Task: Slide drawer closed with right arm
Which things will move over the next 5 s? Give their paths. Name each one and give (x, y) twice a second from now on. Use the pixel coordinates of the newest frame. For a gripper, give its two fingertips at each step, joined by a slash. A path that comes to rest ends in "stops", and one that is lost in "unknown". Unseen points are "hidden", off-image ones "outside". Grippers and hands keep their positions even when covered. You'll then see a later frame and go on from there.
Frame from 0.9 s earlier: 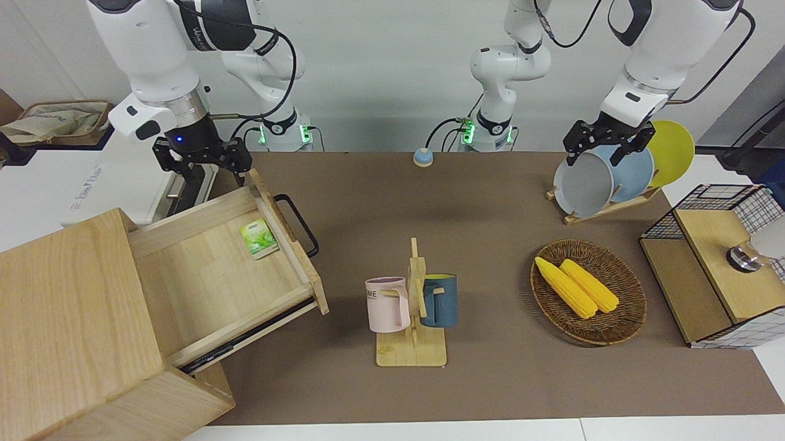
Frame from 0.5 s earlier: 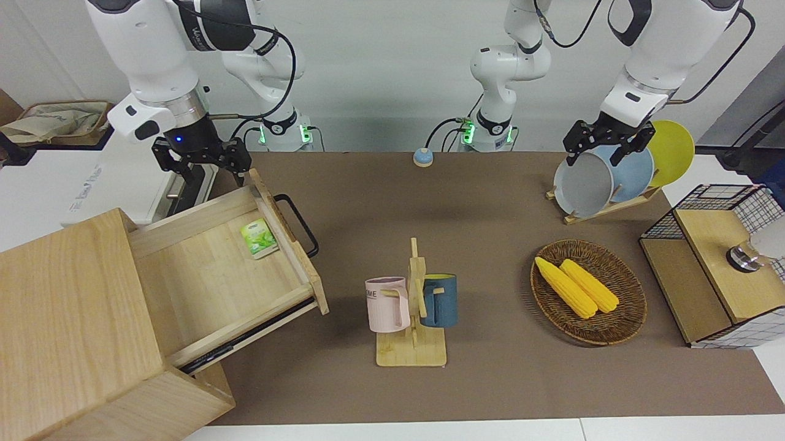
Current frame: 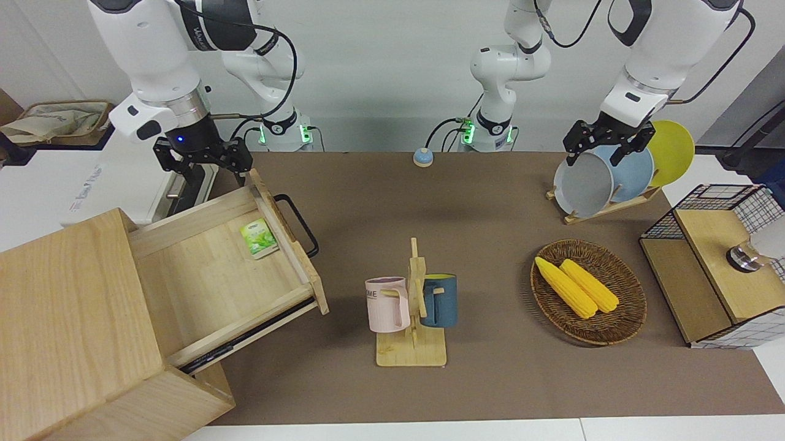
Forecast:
robot's right gripper: (196, 182)/(241, 182) (200, 182)/(245, 182) (201, 164)/(246, 164) (218, 155)/(246, 154) (232, 155)/(233, 155) (242, 149)/(242, 149) (282, 143)/(283, 143) (315, 163)/(316, 163) (345, 187)/(345, 188) (328, 198)/(328, 198) (299, 217)/(299, 217)

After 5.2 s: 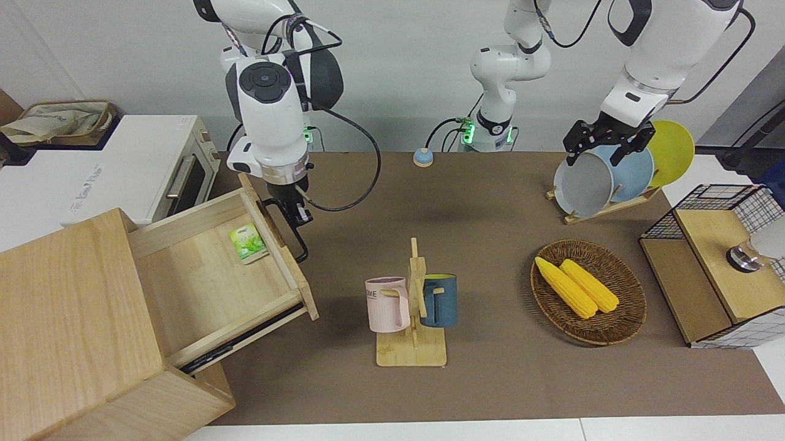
wooden drawer with black handle: (213, 276) (196, 284) (169, 298) (141, 311) (123, 320) (111, 325) (100, 331) stops
small green packet: (248, 243) (229, 251) (203, 263) (173, 277) hidden hidden hidden hidden hidden hidden hidden
robot's right gripper: (296, 224)/(296, 224) (284, 236)/(284, 237) (261, 248)/(261, 248) (236, 261)/(236, 261) (211, 267)/(211, 267) (195, 270)/(195, 270) (196, 270)/(196, 270) (208, 268)/(208, 269) (254, 229)/(254, 229) (278, 190)/(279, 190) (270, 178)/(273, 178)

